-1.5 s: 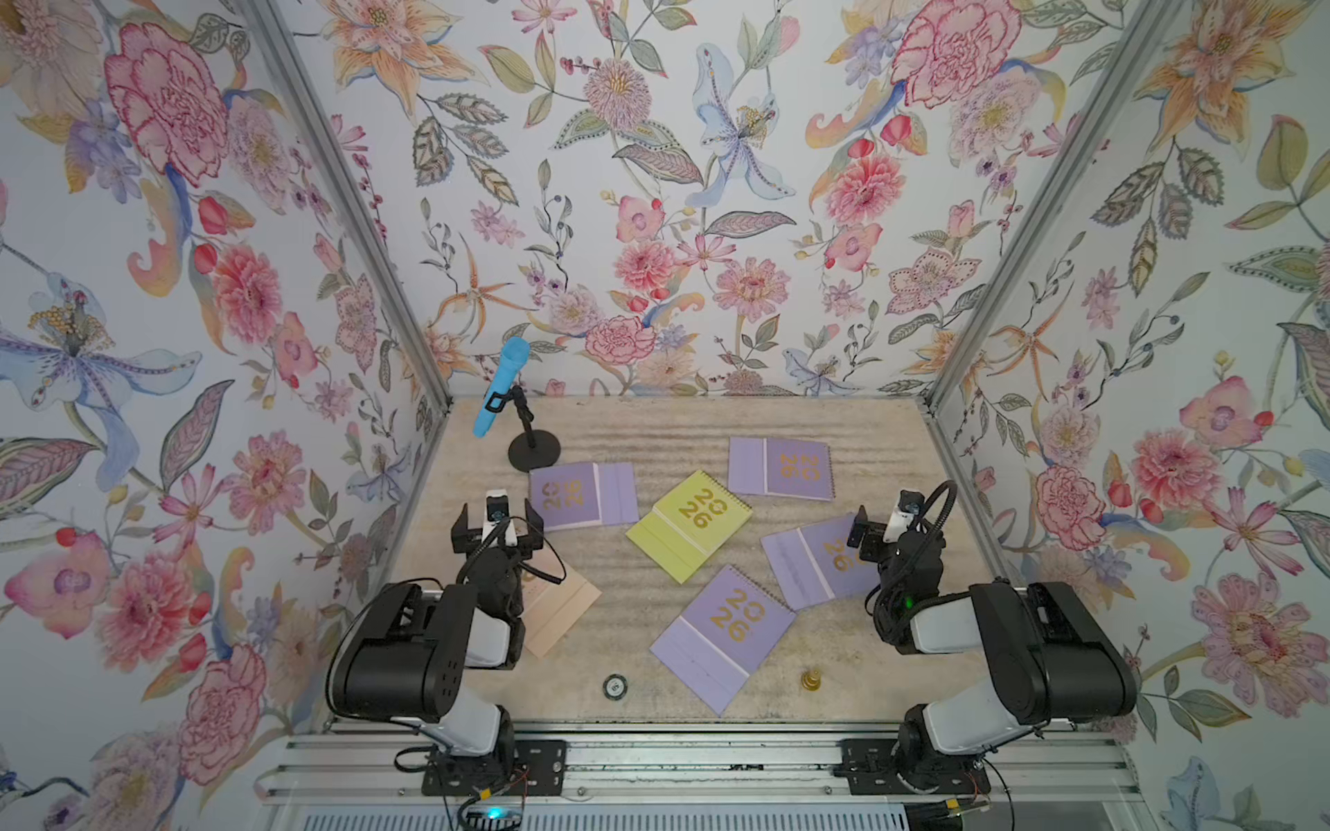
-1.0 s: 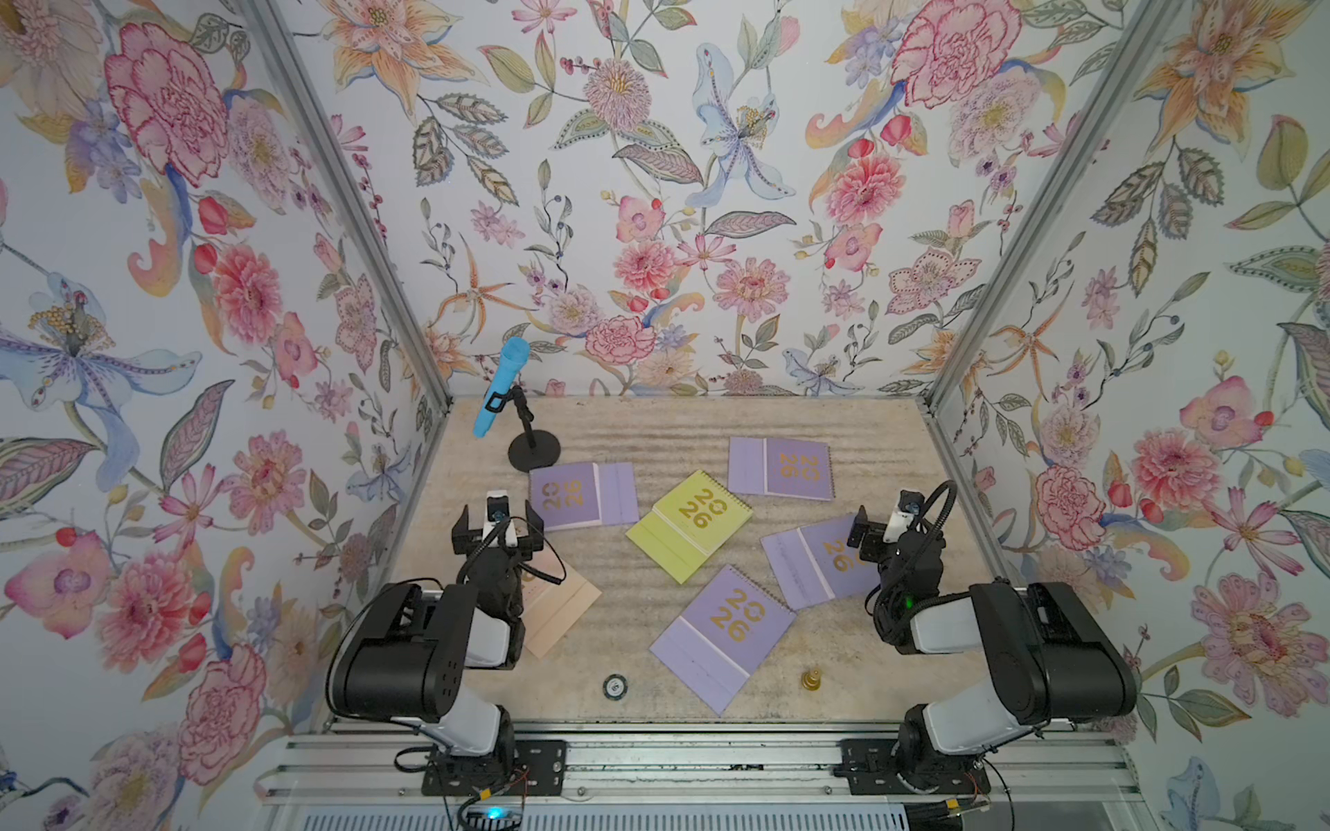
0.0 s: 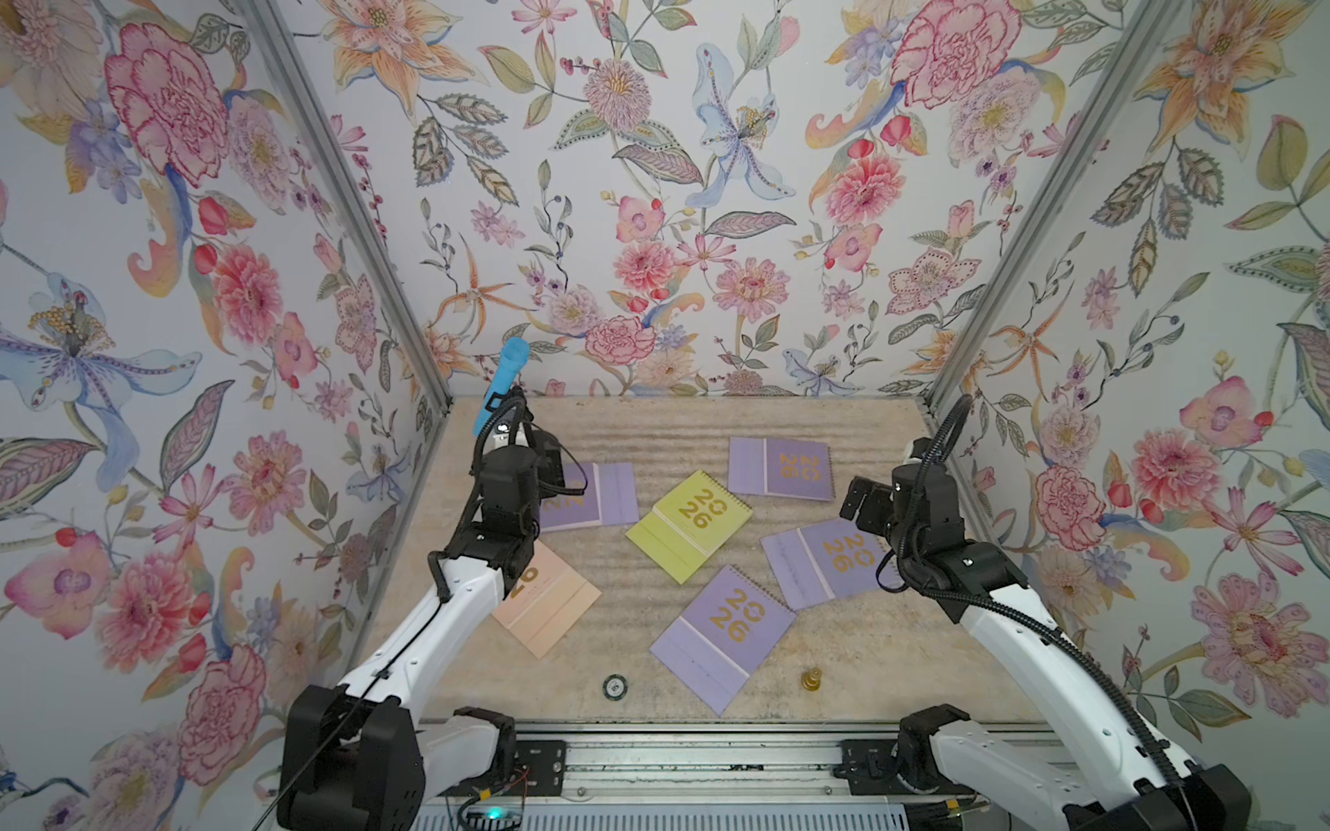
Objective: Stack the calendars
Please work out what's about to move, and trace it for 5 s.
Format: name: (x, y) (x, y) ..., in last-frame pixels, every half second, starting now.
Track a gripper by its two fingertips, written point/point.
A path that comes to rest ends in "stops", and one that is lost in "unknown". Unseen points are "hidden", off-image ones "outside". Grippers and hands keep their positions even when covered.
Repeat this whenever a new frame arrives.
robot's left gripper: (496, 452)/(546, 445) (607, 531)/(641, 530) (650, 569)/(672, 569) (671, 588)/(677, 588) (680, 594)/(684, 594) (681, 601)/(684, 600) (681, 605)/(684, 605) (683, 612)/(685, 611) (677, 615)/(686, 614) (658, 594)/(668, 592) (730, 520)/(731, 520)
robot's right gripper: (852, 483)/(909, 499) (796, 572)/(845, 595) (775, 583)/(821, 607) (761, 597)/(806, 621) (754, 607)/(796, 634) (735, 591)/(775, 617) (731, 572)/(769, 598) (729, 563)/(766, 588) (730, 562)/(767, 587) (756, 550)/(794, 577) (841, 546)/(870, 589)

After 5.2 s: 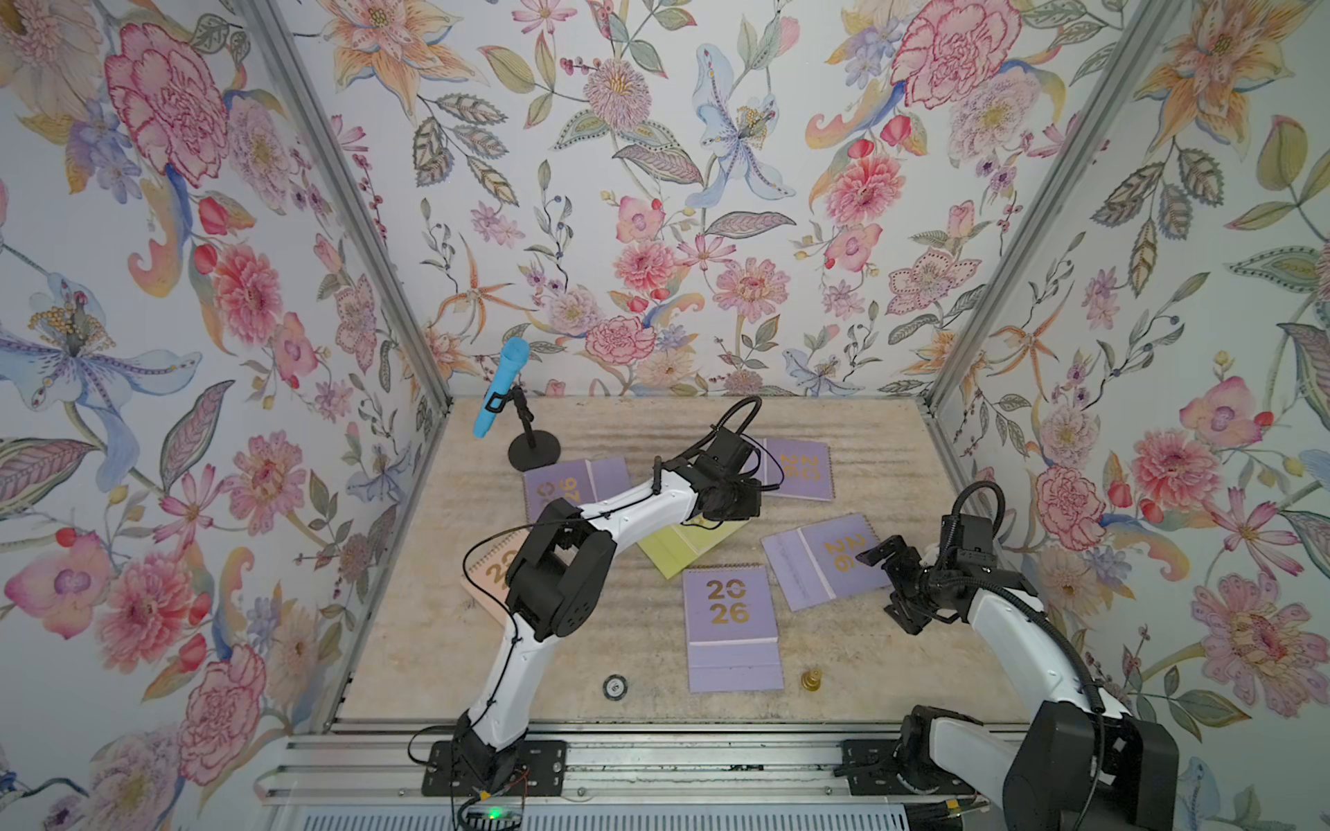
purple 2026 calendar: (825, 561) (825, 561) (825, 560) (827, 555) (839, 548) (842, 546) (808, 535) (765, 572) (733, 606) (732, 619) (733, 621)
robot's left gripper: (752, 507)/(753, 507) (792, 513)/(792, 513) (802, 522)/(803, 522) (807, 524)/(807, 524) (809, 526)/(809, 526) (802, 524)/(803, 524) (749, 495)/(749, 495) (676, 568)/(677, 568) (676, 589)/(677, 589) stops
robot's right gripper: (860, 554)/(886, 600) (864, 568)/(886, 615) (849, 559)/(865, 605) (834, 535)/(847, 576) (859, 541)/(864, 557) (867, 546)/(868, 548) (829, 525)/(830, 527) (774, 574)/(777, 575) (754, 603)/(756, 604) stops

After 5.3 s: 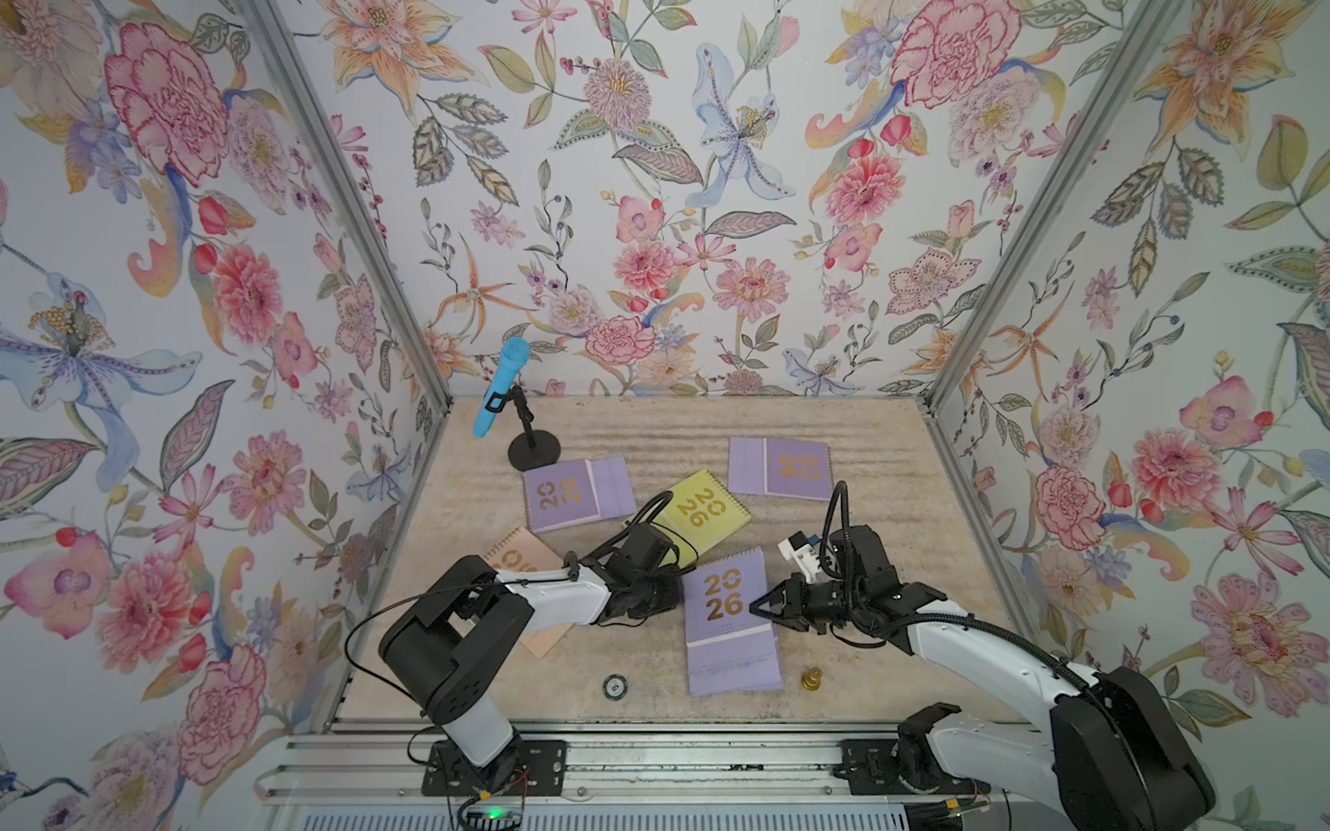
robot's left gripper: (680, 596)/(681, 595) (680, 596)/(681, 596) (682, 597)/(682, 597) (679, 601)/(679, 601) (682, 615)/(683, 615) (686, 613)/(686, 613) (686, 613)/(687, 613) (684, 616)/(685, 616) (691, 632)/(691, 632) (676, 629)/(677, 629) (644, 535)/(644, 535)
robot's right gripper: (751, 607)/(753, 608) (752, 607)/(757, 610) (762, 608)/(768, 613) (775, 608)/(784, 613) (784, 614)/(793, 618) (779, 621)/(789, 624) (776, 621)/(785, 623) (781, 618)/(791, 620) (781, 634)/(791, 637) (789, 621)/(801, 625) (784, 564)/(801, 574)

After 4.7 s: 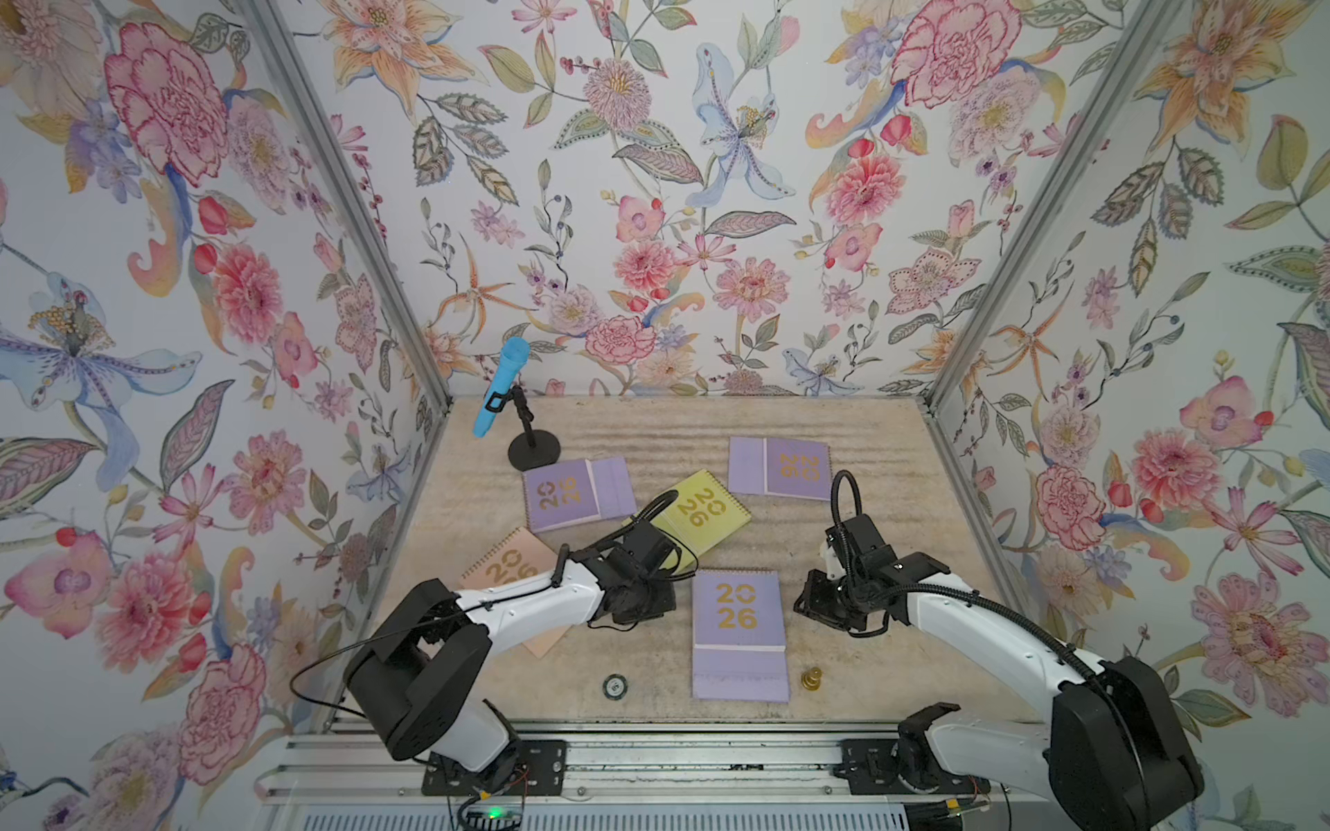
yellow-green 2026 calendar: (686, 519) (685, 521) (684, 521) (684, 521) (683, 520) (680, 514) (685, 510) (704, 510) (733, 536) (746, 600) (744, 625)
robot's left gripper: (662, 604)/(663, 604) (641, 505)/(642, 505) (659, 472)/(659, 471) (663, 482)/(664, 482) (664, 487)/(665, 487) (662, 487)/(662, 487) (661, 488)/(661, 488) (659, 449)/(659, 449) (671, 495)/(671, 494) (688, 568)/(688, 568) (688, 591)/(689, 590)
robot's right gripper: (794, 605)/(808, 611) (770, 548)/(787, 561) (732, 512)/(752, 533) (712, 519)/(732, 542) (698, 513)/(716, 537) (693, 506)/(703, 519) (700, 503)/(703, 506) (720, 499)/(721, 501) (764, 537)/(765, 538) (772, 597)/(773, 598) (764, 620)/(765, 621)

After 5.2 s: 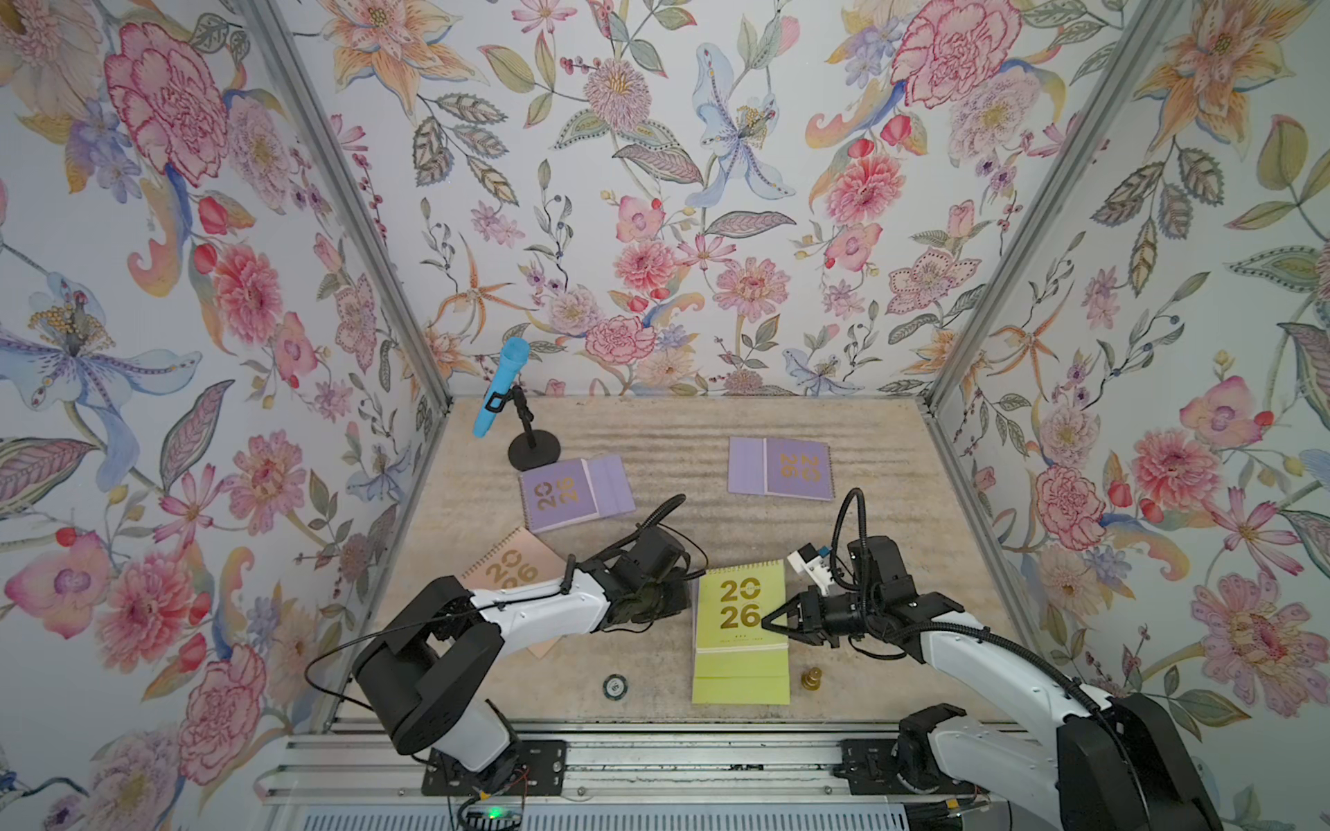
robot's left gripper: (683, 598)/(684, 598) (689, 605)/(689, 604) (690, 607)/(691, 607) (692, 609)/(692, 609) (691, 611)/(692, 611) (688, 616)/(688, 615) (684, 614)/(685, 614) (674, 611)/(675, 611) (671, 599)/(672, 599) (675, 564)/(675, 564) (697, 507)/(697, 507)
robot's right gripper: (763, 622)/(764, 623) (759, 615)/(760, 616) (757, 615)/(759, 616) (761, 612)/(764, 614) (763, 615)/(768, 619) (764, 617)/(774, 623) (763, 613)/(777, 621) (762, 611)/(780, 621) (771, 608)/(790, 620) (792, 582)/(812, 596) (833, 516)/(855, 535)

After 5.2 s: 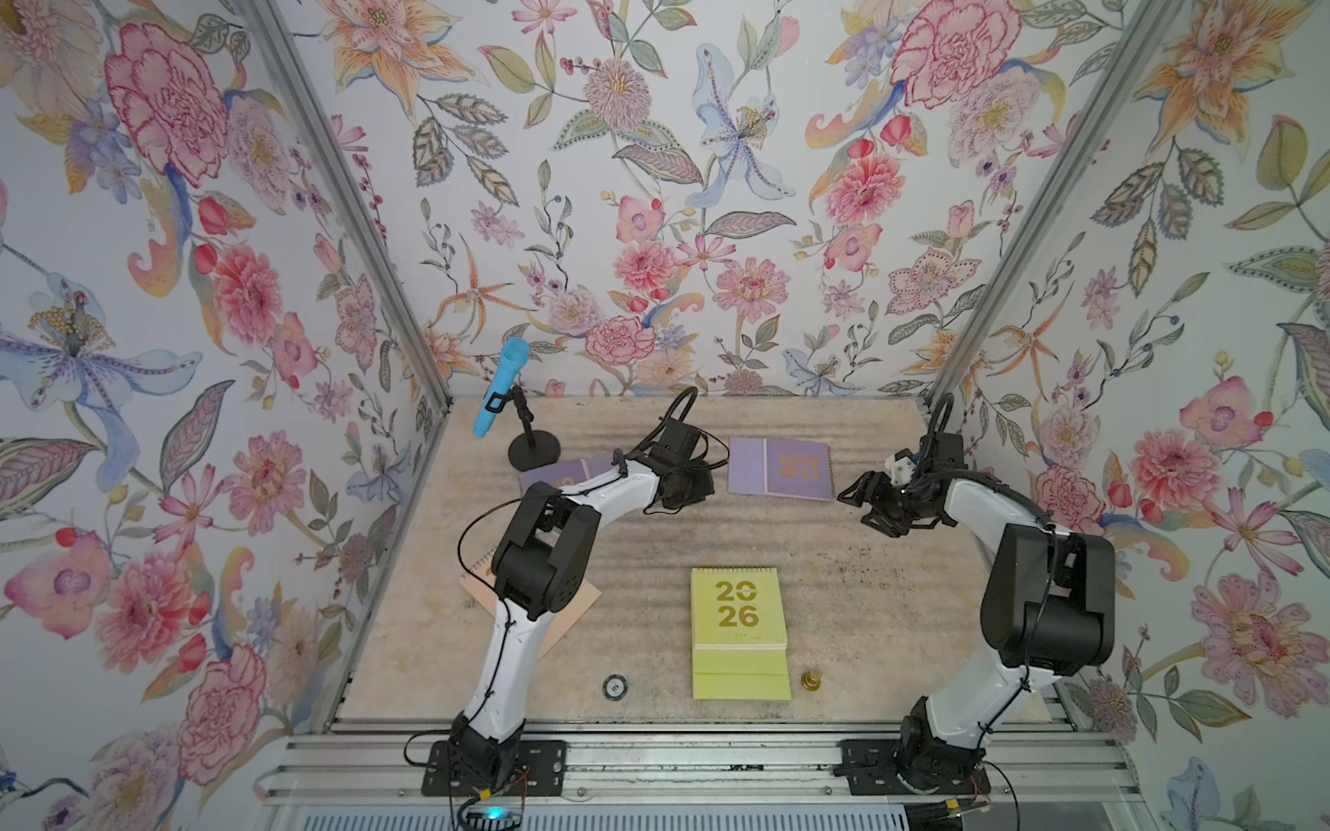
purple 2026 calendar: (779, 467) (779, 467) (778, 465) (777, 462) (778, 452) (786, 443) (777, 457) (756, 472) (746, 482) (743, 484) (727, 472)
robot's left gripper: (705, 490)/(705, 489) (720, 476)/(721, 475) (726, 476)/(727, 476) (725, 476)/(726, 475) (722, 466)/(727, 463) (713, 404)/(735, 403) (703, 397)/(729, 426) (731, 397)/(746, 442) (765, 440)/(770, 475) (767, 462)/(768, 468) (733, 427)/(737, 429)
robot's right gripper: (842, 495)/(863, 514) (841, 466)/(861, 485) (820, 468)/(837, 487) (802, 469)/(809, 478) (802, 457)/(804, 459) (808, 460)/(810, 461) (802, 487)/(803, 485) (786, 500)/(788, 497) (778, 506)/(779, 502) (775, 520)/(790, 475) (822, 477)/(858, 465)

